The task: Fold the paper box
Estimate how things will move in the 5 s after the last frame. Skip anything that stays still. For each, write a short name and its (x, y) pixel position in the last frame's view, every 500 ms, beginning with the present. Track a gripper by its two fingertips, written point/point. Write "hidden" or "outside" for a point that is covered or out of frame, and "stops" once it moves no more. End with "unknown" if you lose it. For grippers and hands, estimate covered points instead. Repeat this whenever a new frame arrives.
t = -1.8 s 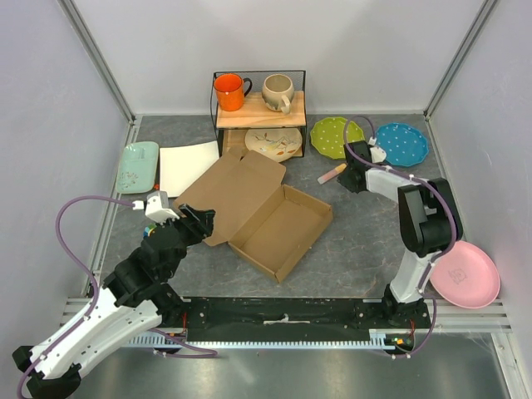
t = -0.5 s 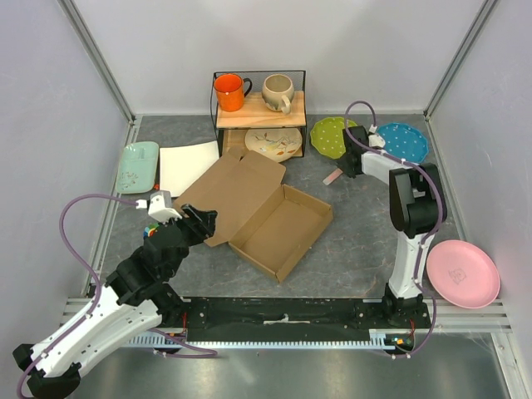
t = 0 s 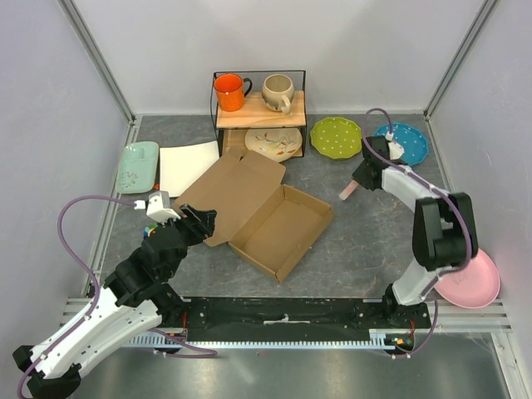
brown cardboard box: (254, 214) (254, 214) (254, 214) (255, 214) (255, 214) (260, 210) (268, 201) (272, 205) (278, 215) stops
pink and orange highlighter: (351, 188) (316, 174) (289, 208) (276, 229) (271, 238) (269, 233) (267, 226) (265, 230) (267, 240) stops
robot's left gripper: (200, 216)/(214, 211) (202, 214)/(215, 209) (204, 217)/(216, 212) (205, 218)/(217, 213) (204, 223)/(216, 218) (205, 228)/(217, 223) (207, 230)/(219, 226) (211, 230)/(226, 225) (203, 212)/(222, 207) (205, 197)/(223, 190) (221, 184)/(238, 178)
robot's right gripper: (360, 180)/(361, 181) (322, 162)/(324, 163) (291, 211)/(296, 210) (295, 199)/(313, 195) (302, 188)/(319, 185) (301, 203)/(312, 199) (318, 212)/(319, 212) (320, 227)/(321, 227) (324, 244)/(327, 244) (318, 233)/(339, 232) (317, 219)/(340, 217)

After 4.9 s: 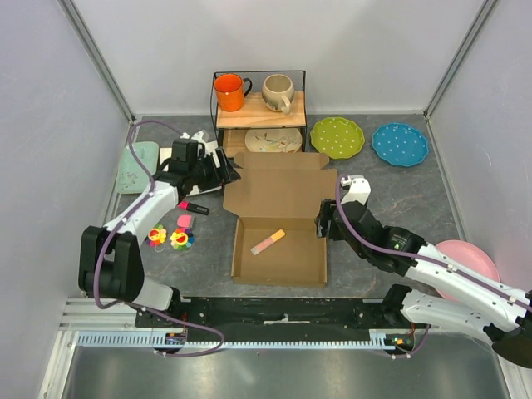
brown cardboard box: (280, 219) (280, 219) (282, 219) (288, 223) (282, 208) stops
pink and orange highlighter: (268, 242) (268, 242) (268, 241) (272, 252) (268, 241) (268, 240) (269, 240) (269, 240) (271, 241) stops
robot's left gripper: (221, 183)/(238, 177) (222, 190)/(238, 185) (238, 186)/(239, 186) (239, 199)/(239, 199) (232, 192)/(232, 192) (231, 194)/(231, 194) (231, 194)/(231, 194) (232, 194)/(232, 194) (233, 193)/(233, 193) (228, 178)/(242, 179) (235, 198)/(242, 199)
robot's right gripper: (317, 219)/(339, 217) (318, 218)/(341, 215) (321, 210)/(346, 206) (336, 195)/(363, 196) (332, 198)/(356, 198) (332, 186)/(356, 189) (317, 189)/(335, 189) (319, 193)/(328, 192) (326, 191)/(326, 191) stops

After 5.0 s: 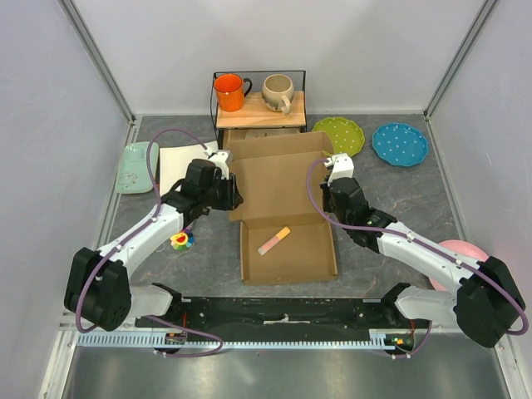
brown cardboard box: (283, 208) (283, 208) (282, 208) (280, 209) (279, 209) (280, 206) (284, 204) (290, 207) (295, 211) stops
pink and orange highlighter: (274, 241) (274, 241) (273, 240) (269, 238) (268, 234) (271, 228) (275, 228) (281, 233) (284, 237) stops
robot's left gripper: (235, 199)/(241, 200) (236, 190)/(240, 191) (239, 195)/(239, 195) (236, 195)/(236, 195) (234, 195)/(234, 195) (235, 192)/(235, 192) (237, 193)/(237, 193) (246, 194)/(246, 194) stops
robot's right gripper: (327, 189)/(327, 189) (327, 190)/(327, 190) (326, 194)/(332, 193) (319, 183)/(338, 177) (329, 194)/(333, 192) (325, 192)/(338, 189) (326, 187)/(346, 182) (340, 186)/(364, 183) (337, 188)/(361, 186) (342, 190)/(348, 189) (343, 191)/(343, 191)

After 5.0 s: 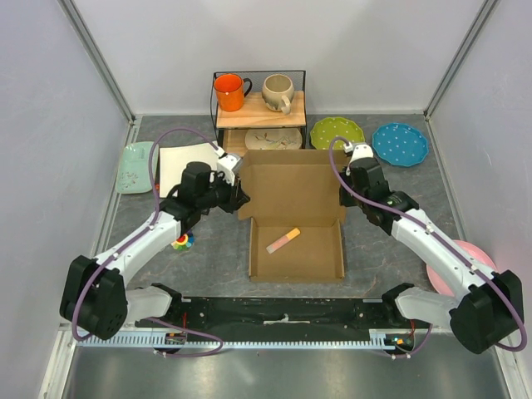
brown cardboard box: (294, 214) (293, 215) (294, 217) (295, 219) (293, 220) (289, 209) (288, 216) (291, 219) (290, 226) (289, 233) (282, 236)
pink and orange highlighter: (283, 240) (282, 241) (282, 240) (283, 239) (280, 237) (278, 219) (278, 223) (278, 227) (274, 230) (273, 227) (268, 224)
robot's left gripper: (247, 197)/(249, 198) (243, 185)/(247, 187) (250, 187)/(250, 187) (252, 189)/(252, 189) (250, 191)/(250, 191) (249, 181)/(249, 181) (249, 185)/(249, 185) (248, 192)/(248, 192) (245, 202)/(245, 202) (239, 205)/(240, 205) (231, 208)/(232, 208)
robot's right gripper: (342, 191)/(342, 191) (341, 192)/(341, 192) (341, 194)/(341, 194) (343, 196)/(343, 196) (339, 196)/(339, 196) (337, 184)/(337, 184) (335, 187)/(335, 187) (335, 191)/(335, 191) (334, 206)/(343, 207) (337, 207)/(354, 209) (347, 210)/(367, 213)

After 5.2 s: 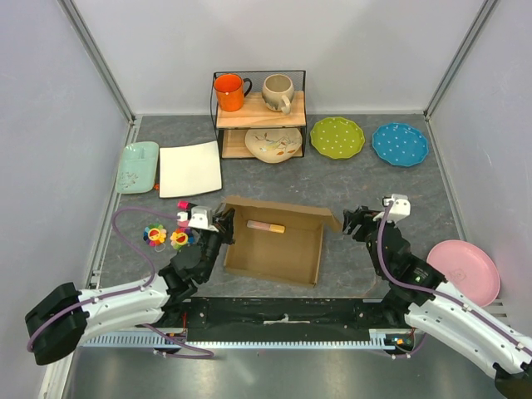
brown cardboard box: (278, 241) (283, 236) (289, 218) (294, 216) (296, 217) (294, 217) (295, 217) (294, 220) (293, 224) (294, 228) (296, 235)
pink and orange highlighter: (266, 226) (270, 227) (271, 220) (274, 217) (277, 215) (278, 216) (279, 217) (279, 217) (278, 218) (278, 219) (278, 225)
robot's left gripper: (231, 208)/(232, 208) (240, 200)/(240, 200) (237, 198)/(237, 198) (242, 196)/(242, 196) (246, 194)/(246, 194) (245, 190)/(245, 190) (248, 191)/(248, 191) (250, 191)/(250, 191) (249, 192)/(249, 192) (248, 198)/(248, 198) (245, 207)/(245, 207)
robot's right gripper: (345, 210)/(366, 212) (348, 199)/(372, 202) (353, 204)/(378, 205) (334, 203)/(360, 198) (335, 194)/(363, 189) (344, 189)/(373, 187) (338, 188)/(351, 187) (343, 194)/(343, 194) (339, 196)/(339, 196) (342, 205)/(342, 205) (341, 208)/(341, 208)

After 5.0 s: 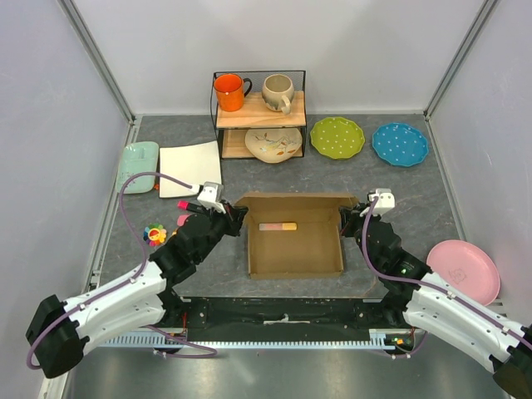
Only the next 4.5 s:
brown cardboard box: (296, 235) (297, 234) (293, 231) (294, 231) (293, 236) (290, 241) (298, 249) (304, 258) (307, 262) (308, 264)
pink and orange highlighter: (278, 226) (279, 227) (276, 226) (276, 230) (274, 237) (273, 241) (276, 249) hidden hidden hidden
robot's left gripper: (245, 207)/(245, 207) (250, 203)/(250, 203) (247, 200)/(247, 200) (248, 200)/(248, 200) (243, 216)/(244, 216) (237, 224)/(240, 224) (218, 223)/(221, 223) (223, 221)/(226, 221) (234, 211)/(237, 211) (236, 210)/(239, 210)
robot's right gripper: (341, 208)/(341, 208) (342, 209)/(342, 209) (337, 207)/(337, 207) (338, 209)/(338, 209) (338, 219)/(338, 219) (337, 221)/(337, 221) (339, 222)/(339, 222) (338, 225)/(343, 225) (338, 224)/(349, 222) (357, 212)/(372, 206)

